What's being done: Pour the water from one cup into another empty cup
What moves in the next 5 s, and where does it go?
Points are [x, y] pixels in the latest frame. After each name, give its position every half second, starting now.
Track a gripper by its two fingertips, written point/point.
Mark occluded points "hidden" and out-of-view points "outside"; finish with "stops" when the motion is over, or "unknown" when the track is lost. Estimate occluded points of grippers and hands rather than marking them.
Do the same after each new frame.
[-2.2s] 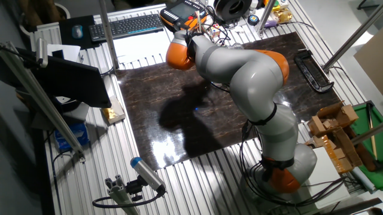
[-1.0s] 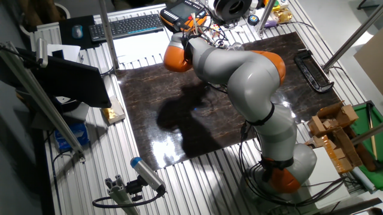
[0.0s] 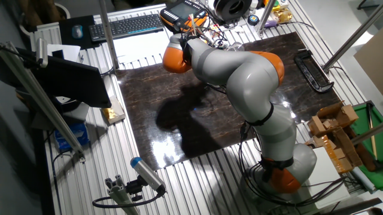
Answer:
clear plastic cup: [230, 51] [230, 52] [230, 52] hidden hidden [221, 58] [217, 59] [211, 62] [206, 65] [202, 68] [199, 70]
gripper: [220, 50]/[222, 48] [220, 50]/[222, 48] [221, 50]/[224, 48] [222, 48]/[225, 47] [219, 47]/[222, 46] [214, 48]/[217, 48] [210, 50]/[213, 49] [206, 52]/[210, 52] [203, 55]/[206, 56] [201, 58]/[204, 59] [199, 60]/[202, 62]

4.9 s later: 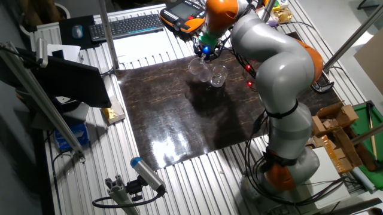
clear plastic cup: [200, 69] [197, 72] [195, 74] [194, 76] [193, 78] [192, 79] stops
gripper: [199, 60]/[202, 61] [198, 62]/[200, 64] [196, 65]/[199, 66] [195, 67]/[198, 68] [195, 68]/[197, 70] [195, 70]/[197, 72] [195, 71]/[197, 73] stops

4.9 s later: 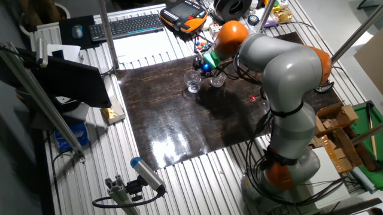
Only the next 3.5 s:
gripper: [194, 72]/[197, 76] [193, 71]/[199, 75] [194, 69]/[200, 73] [195, 67]/[202, 70] [200, 63]/[204, 64] [209, 60]/[209, 60] [217, 58]/[217, 58] [222, 57]/[222, 57]

